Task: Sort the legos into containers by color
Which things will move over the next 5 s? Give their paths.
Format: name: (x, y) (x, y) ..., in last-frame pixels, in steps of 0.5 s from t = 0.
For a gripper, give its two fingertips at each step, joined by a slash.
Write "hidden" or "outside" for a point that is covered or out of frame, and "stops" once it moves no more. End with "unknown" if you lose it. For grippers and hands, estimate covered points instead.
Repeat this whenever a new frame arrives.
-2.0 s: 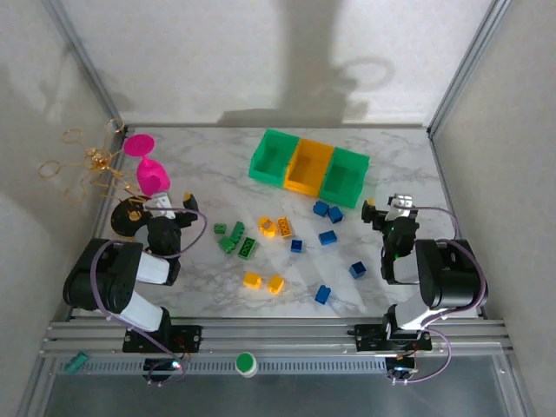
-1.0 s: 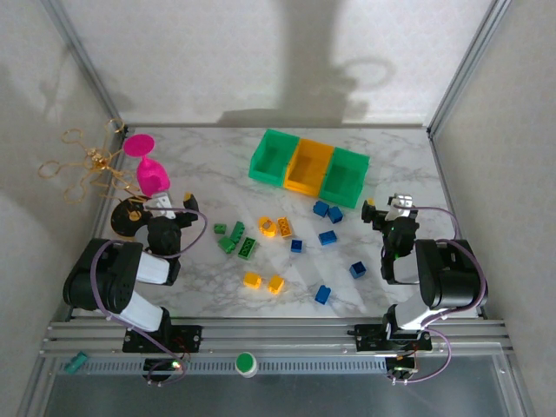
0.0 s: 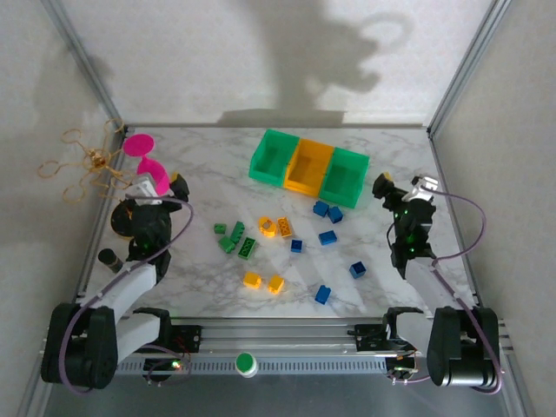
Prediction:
pink plastic goblet: (148, 167) (146, 171) (144, 175) stops
robot's left gripper: (142, 185)/(172, 174) (144, 194)/(168, 176) (168, 195)/(193, 181) (211, 208)/(236, 203) (230, 219)/(255, 218) (231, 221)/(257, 219) (231, 221)/(258, 219) (234, 217)/(260, 215) (233, 217)/(260, 215) (233, 215)/(259, 213) (242, 205)/(269, 203)
robot's right gripper: (386, 175)/(414, 186) (375, 188)/(400, 203) (358, 194)/(385, 206) (329, 223)/(357, 229) (319, 234)/(347, 244) (313, 231)/(335, 240) (310, 224)/(328, 231) (314, 234)/(327, 237) (316, 234)/(325, 236) (318, 223)/(327, 225) (339, 188)/(347, 191)

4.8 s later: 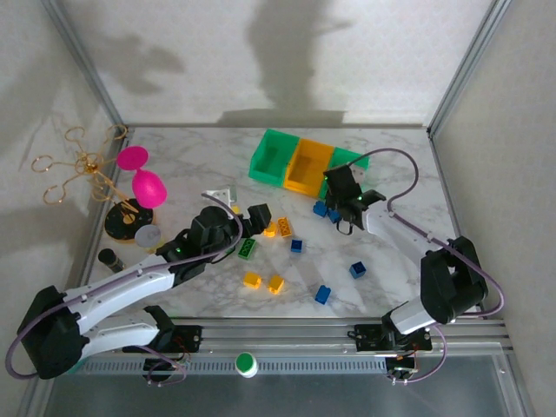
robot's left gripper: (239, 208)/(265, 205) (247, 201)/(275, 199) (248, 202)/(275, 200) (248, 203)/(276, 200) (247, 201)/(275, 198) (252, 218)/(278, 216) (254, 225)/(280, 224) (252, 226)/(279, 225) (250, 225)/(277, 225) (251, 226)/(278, 225) (249, 218)/(278, 217)
robot's right gripper: (335, 196)/(344, 199) (336, 182)/(344, 185) (336, 184)/(344, 186) (335, 181)/(346, 184) (343, 163)/(355, 167) (345, 214)/(361, 219) (350, 252)/(371, 264) (348, 259)/(366, 273) (346, 259)/(358, 267) (346, 260)/(354, 265) (337, 228)/(345, 232)

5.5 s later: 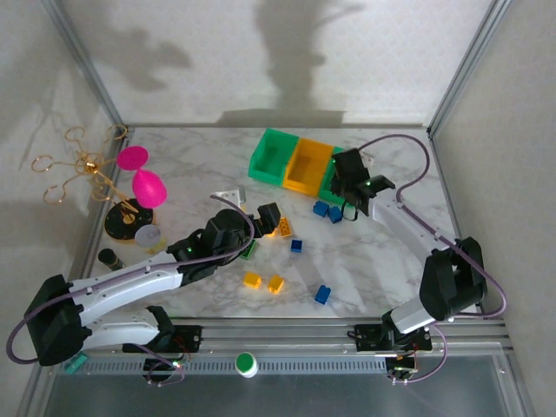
robot's left gripper: (244, 208)/(273, 204) (246, 205)/(274, 200) (244, 203)/(273, 199) (244, 203)/(272, 198) (245, 202)/(273, 198) (239, 212)/(266, 208) (236, 230)/(261, 226) (232, 235)/(258, 231) (230, 236)/(256, 232) (227, 234)/(254, 229) (222, 216)/(250, 210)
robot's right gripper: (341, 183)/(350, 187) (338, 168)/(346, 171) (339, 169)/(347, 172) (337, 169)/(349, 173) (341, 150)/(356, 155) (320, 197)/(338, 201) (311, 259)/(332, 261) (313, 291)/(333, 296) (314, 291)/(325, 293) (309, 277)/(319, 278) (327, 213)/(336, 216)

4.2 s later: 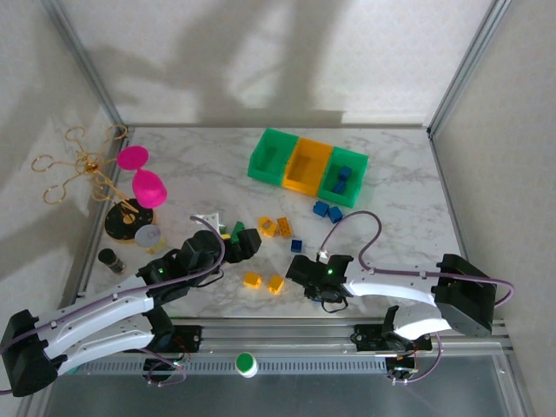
blue lego brick: (319, 295) hidden hidden hidden hidden hidden hidden (352, 177) (352, 177) hidden hidden
robot's left gripper: (230, 236)/(256, 231) (224, 230)/(251, 225) (225, 212)/(253, 206) (234, 208)/(262, 202) (235, 207)/(263, 201) (234, 205)/(262, 198) (235, 205)/(261, 199) (238, 216)/(264, 211) stops
robot's right gripper: (313, 289)/(323, 291) (310, 255)/(320, 257) (333, 189)/(342, 191) (340, 174)/(348, 176) (342, 169)/(350, 171) (341, 167)/(354, 171) (332, 176)/(349, 181) (329, 218)/(349, 222) (329, 214)/(347, 216) (327, 214)/(340, 214) (328, 215)/(337, 215)

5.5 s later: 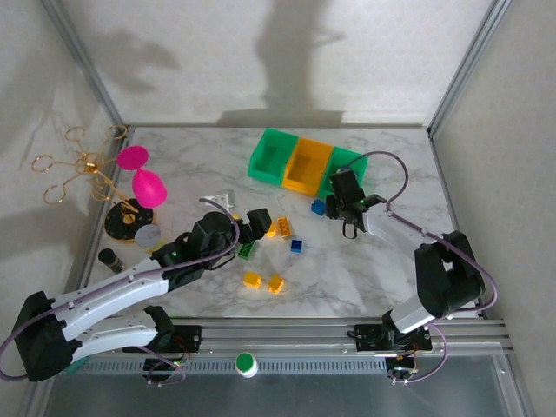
blue lego brick: (319, 207) (319, 207) (319, 207) (319, 207) (319, 207) (319, 207) (319, 207) hidden hidden hidden (301, 211)
robot's left gripper: (238, 215)/(265, 211) (244, 207)/(272, 203) (248, 205)/(276, 200) (248, 205)/(277, 201) (249, 204)/(277, 200) (246, 201)/(274, 196) (237, 211)/(264, 206) (233, 217)/(261, 210) stops
robot's right gripper: (332, 206)/(341, 207) (339, 175)/(348, 177) (342, 172)/(350, 174) (341, 173)/(349, 175) (340, 172)/(350, 173) (340, 155)/(354, 158) (315, 197)/(334, 201) (308, 208)/(330, 213) (301, 199)/(325, 202) (290, 204)/(313, 205) (293, 206)/(309, 204)

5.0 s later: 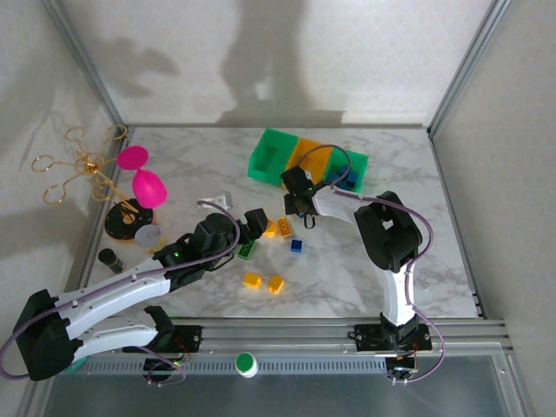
blue lego brick: (301, 211) (301, 214) (307, 202) (334, 182) (335, 182) (336, 181) hidden hidden (338, 179) stops
robot's left gripper: (233, 217)/(260, 211) (233, 217)/(260, 211) (234, 215)/(262, 209) (245, 207)/(274, 202) (249, 205)/(278, 200) (250, 205)/(278, 199) (247, 201)/(274, 195) (227, 217)/(255, 211) (221, 224)/(249, 217) stops
robot's right gripper: (293, 206)/(309, 205) (295, 207)/(305, 206) (302, 193)/(311, 193) (332, 168)/(341, 170) (338, 170)/(347, 171) (337, 169)/(350, 172) (342, 156)/(358, 160) (303, 215)/(322, 218) (289, 243)/(308, 245) (291, 246)/(303, 247) (292, 244)/(302, 245)

